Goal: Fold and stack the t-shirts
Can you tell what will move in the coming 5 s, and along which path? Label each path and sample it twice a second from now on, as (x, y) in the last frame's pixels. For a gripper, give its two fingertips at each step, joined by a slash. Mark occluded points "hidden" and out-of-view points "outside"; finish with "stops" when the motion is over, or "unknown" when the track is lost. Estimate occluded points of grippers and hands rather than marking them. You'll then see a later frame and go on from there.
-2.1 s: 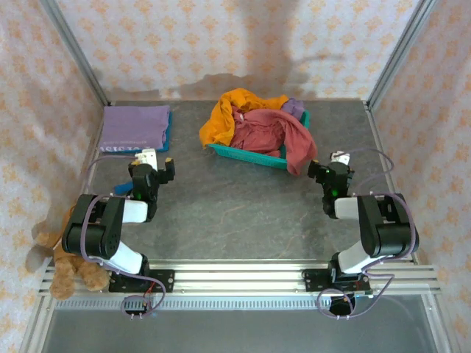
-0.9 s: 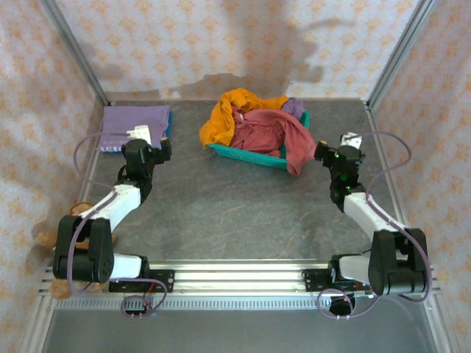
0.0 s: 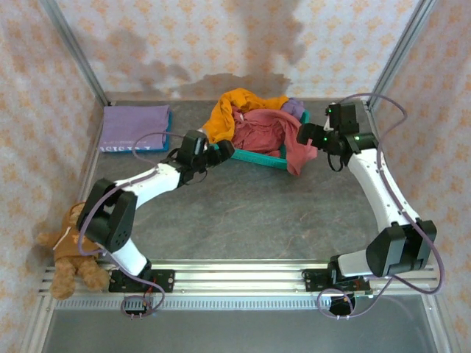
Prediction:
coral red t-shirt: (273, 137) (279, 133) (281, 133) (288, 143) (302, 163) (308, 170) (311, 171) (333, 160) (338, 157) stops
teal plastic basket: (260, 135) (267, 130) (270, 130) (282, 135) (303, 148) (311, 154) (315, 155) (340, 147) (347, 145) stops
orange t-shirt: (238, 114) (249, 106) (252, 105) (269, 108) (301, 120) (310, 127) (314, 129) (341, 126) (349, 126) stops
crumpled lavender t-shirt: (291, 113) (297, 110) hidden hidden (332, 160) (338, 171) (341, 172) (363, 164) hidden hidden hidden
robot's left gripper: (211, 159)/(230, 148) (230, 141)/(246, 129) (228, 138)/(243, 125) (235, 132)/(248, 117) (269, 130)/(280, 116) (255, 136)/(265, 120) (247, 143)/(258, 128) (242, 151)/(259, 139) (241, 159)/(260, 149) (248, 164)/(269, 156) (248, 167)/(268, 161)
robot's right gripper: (304, 135)/(331, 142) (288, 128)/(312, 135) (275, 116)/(298, 122) (285, 141)/(309, 145) (302, 176)/(328, 183) (305, 154)/(332, 161) (300, 161)/(324, 167) (326, 150)/(349, 158) (327, 142)/(350, 149) (338, 153)/(361, 161) (341, 168)/(355, 172)

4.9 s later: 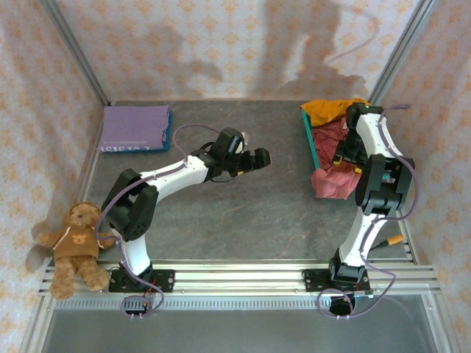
coral red t-shirt: (338, 157) (339, 151) (339, 146) (342, 135) (308, 112) (235, 179) (229, 194) stops
robot's left gripper: (248, 167)/(268, 160) (252, 163)/(272, 157) (251, 164)/(271, 158) (241, 171)/(262, 165) (216, 170)/(236, 161) (185, 180)/(206, 169) (177, 189)/(200, 179) (168, 208)/(191, 197) (173, 227)/(193, 218) (178, 231)/(186, 228) (186, 220)/(186, 220)
robot's right gripper: (340, 166)/(355, 171) (350, 166)/(350, 166) (361, 135)/(361, 135) (364, 84)/(364, 84) (316, 22)/(316, 22) (205, 67)/(235, 69) (217, 132)/(243, 131) (233, 161)/(255, 160) (243, 172)/(258, 172) (234, 190)/(245, 191) (235, 190)/(236, 190)

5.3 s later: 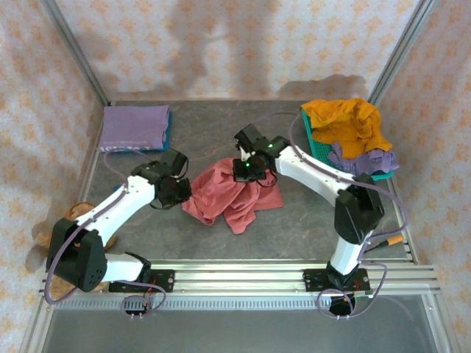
coral red t-shirt: (233, 191) (230, 165) (226, 137) (181, 130) (155, 145) (219, 183) (230, 192) (229, 193) (227, 193) (216, 198) (215, 198)
robot's left gripper: (184, 199)/(184, 199) (158, 136)/(159, 136) (140, 82)/(140, 82) (103, 64)/(103, 64) (109, 26)/(110, 26) (263, 114)/(263, 114) (249, 125)/(266, 125) (198, 184)/(214, 182) (183, 196)/(198, 190) (162, 175)/(175, 168) (148, 183)/(156, 175)
robot's right gripper: (238, 179)/(238, 179) (262, 127)/(262, 127) (289, 87)/(289, 87) (256, 86)/(256, 86) (217, 137)/(217, 137) (290, 163)/(304, 168) (284, 156)/(298, 162) (246, 174)/(259, 178) (232, 192)/(245, 195) (217, 194)/(230, 197) (224, 173)/(237, 177)

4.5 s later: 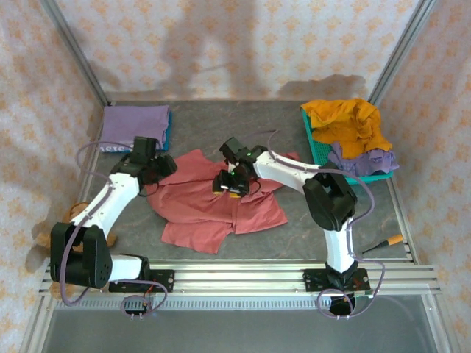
coral red t-shirt: (216, 198) (215, 198) (215, 198) (212, 198) (202, 198) (199, 198) (200, 198) (200, 198) (200, 196) (205, 175) (209, 152)
robot's left gripper: (159, 173)/(172, 166) (149, 183)/(156, 175) (158, 174)/(160, 171) (148, 152)/(148, 152) (135, 142)/(135, 142) (139, 145)/(139, 144) (149, 144)/(149, 144) (151, 144)/(152, 144) (151, 143)/(151, 142) (137, 98)/(137, 98) (117, 69)/(117, 69)
robot's right gripper: (217, 192)/(230, 195) (225, 173)/(238, 177) (232, 172)/(245, 177) (222, 192)/(234, 195) (213, 184)/(226, 185) (257, 148)/(270, 147) (269, 141)/(282, 139) (268, 143)/(278, 142) (273, 141)/(273, 141) (283, 116)/(283, 116) (310, 100)/(310, 100)

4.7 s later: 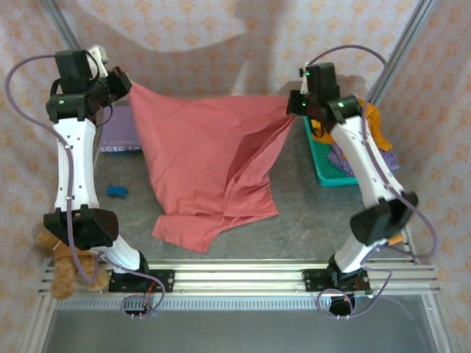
coral red t-shirt: (209, 162) (209, 145) (208, 129) (217, 132) (210, 146) (206, 157) (212, 172) (208, 176) stops
robot's left gripper: (127, 81)/(127, 81) (98, 56)/(99, 56) (58, 32)/(58, 32) (36, 21)/(36, 21) outside outside (114, 35)/(115, 35) (149, 91)/(166, 86) (133, 88)/(154, 81) (137, 152)/(159, 144) (139, 175)/(162, 167)
robot's right gripper: (295, 101)/(295, 101) (320, 90)/(320, 90) (344, 70)/(344, 70) (383, 82)/(383, 82) (396, 95)/(396, 95) (396, 87)/(396, 87) (313, 77)/(313, 77) (281, 102)/(303, 100) (277, 125)/(304, 129) (264, 200)/(288, 209) (266, 207)/(289, 219)

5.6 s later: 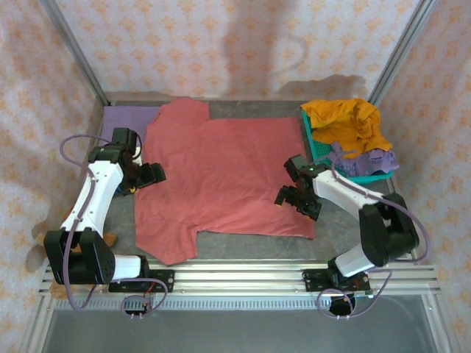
robot's left gripper: (138, 189)/(160, 180) (132, 199)/(152, 189) (135, 205)/(153, 196) (136, 206)/(153, 196) (136, 207)/(154, 198) (136, 207)/(154, 198) (137, 208)/(153, 200) (137, 212)/(147, 206) (137, 226)/(146, 220) (128, 226)/(139, 219) (135, 224)/(141, 219)
robot's right gripper: (282, 205)/(306, 216) (304, 225)/(316, 232) (311, 234)/(318, 239) (307, 231)/(314, 237) (308, 231)/(315, 236) (308, 232)/(314, 237) (310, 235)/(310, 235) (309, 230)/(309, 230) stops

